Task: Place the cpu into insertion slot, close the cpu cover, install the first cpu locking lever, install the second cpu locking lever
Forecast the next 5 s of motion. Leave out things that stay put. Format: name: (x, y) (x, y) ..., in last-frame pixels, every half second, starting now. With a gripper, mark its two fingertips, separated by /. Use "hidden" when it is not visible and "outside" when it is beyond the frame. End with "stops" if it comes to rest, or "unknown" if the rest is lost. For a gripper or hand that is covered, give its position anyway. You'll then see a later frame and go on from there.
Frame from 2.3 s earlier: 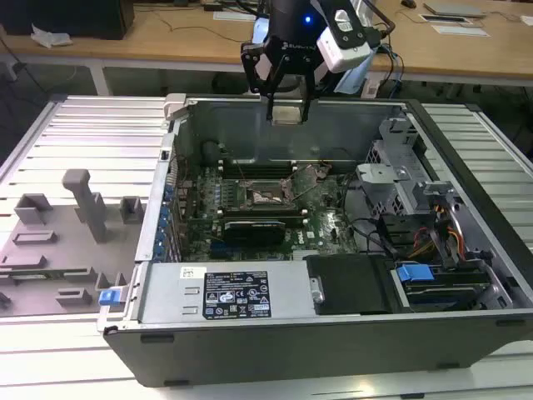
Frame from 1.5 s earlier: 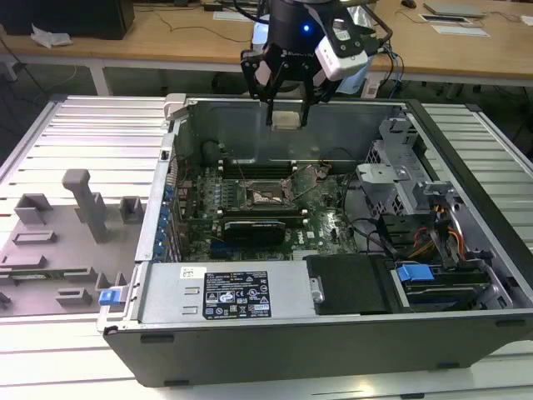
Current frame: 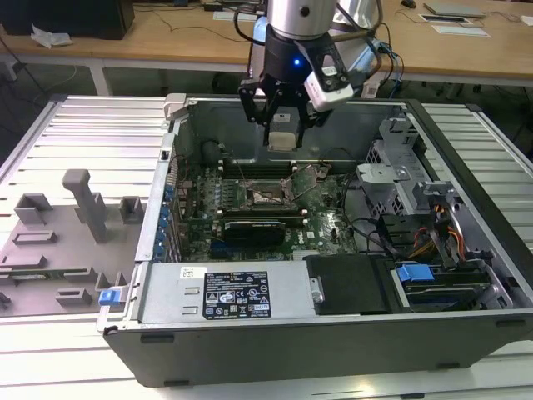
silver CPU chip: (282, 142) (283, 142) (283, 143) (283, 144) (284, 145) (284, 146) (284, 147) (285, 148) (285, 150) (286, 152) (286, 155)
gripper: (296, 144)/(269, 143) (297, 146)/(270, 142) (298, 147)/(271, 142) (299, 149)/(273, 141) (299, 151)/(275, 141) (299, 153)/(276, 142) (299, 155)/(278, 142) (299, 157)/(280, 143) (298, 159)/(282, 144) (297, 162)/(283, 145) (296, 165)/(286, 148)

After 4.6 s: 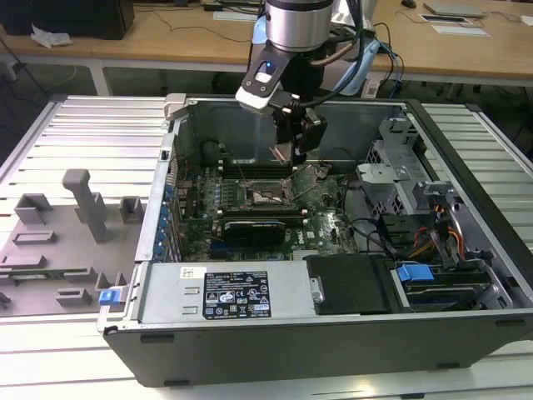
silver CPU chip: (286, 152) (287, 155) (286, 159) (283, 164) (279, 169) (276, 174) (273, 178) (272, 182) (271, 185) (270, 188) (267, 189)
gripper: (297, 162)/(284, 145) (295, 166)/(286, 148) (294, 170)/(287, 152) (290, 177)/(287, 159) (284, 181)/(281, 163) (279, 185)/(276, 167) (276, 189)/(274, 171) (275, 193)/(273, 176) (274, 197)/(272, 179) (273, 196)/(271, 179) (269, 198)/(267, 181)

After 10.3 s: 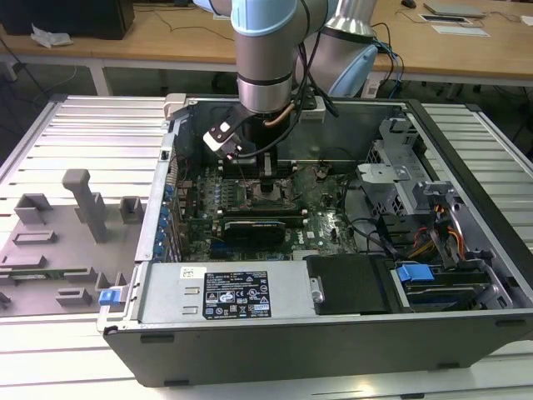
gripper: (268, 191)/(268, 188) (268, 190)/(268, 190) (268, 188)/(268, 188) (269, 177)/(269, 177) (270, 167)/(270, 167) (270, 163)/(270, 163) (270, 163)/(270, 163) (270, 163)/(270, 163) (270, 163)/(270, 163) (276, 163)/(276, 163) (291, 164)/(291, 164)

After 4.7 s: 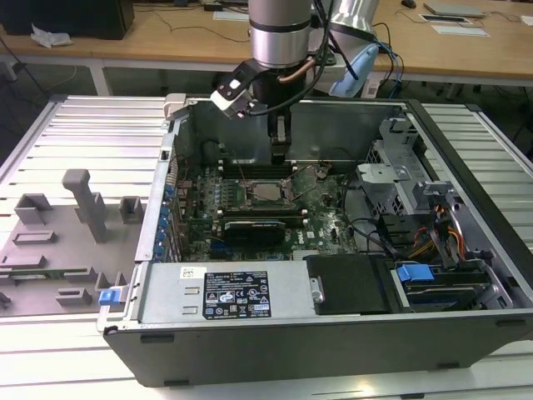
gripper: (281, 163)/(281, 163) (299, 164)/(299, 164) (314, 165)/(314, 165) (328, 166)/(327, 165) (328, 166)/(328, 166) (328, 170)/(328, 169) (327, 173)/(327, 173) (325, 177)/(325, 177) (325, 177)/(325, 176) (321, 176)/(321, 176) (319, 176)/(319, 176)

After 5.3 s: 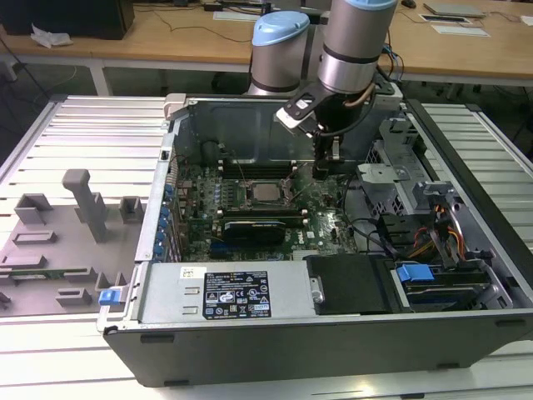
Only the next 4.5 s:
metal CPU socket cover: (299, 181) (296, 180) (294, 178) (291, 177) (288, 177) (285, 177) (283, 177) (278, 181) (273, 186) (267, 191)
gripper: (318, 176)/(318, 176) (315, 176)/(315, 175) (311, 174)/(311, 174) (307, 173)/(307, 172) (303, 172)/(303, 172) (298, 171)/(298, 171) (295, 171)/(295, 170) (292, 170)/(292, 170) (286, 170)/(286, 170) (276, 172)/(276, 172)

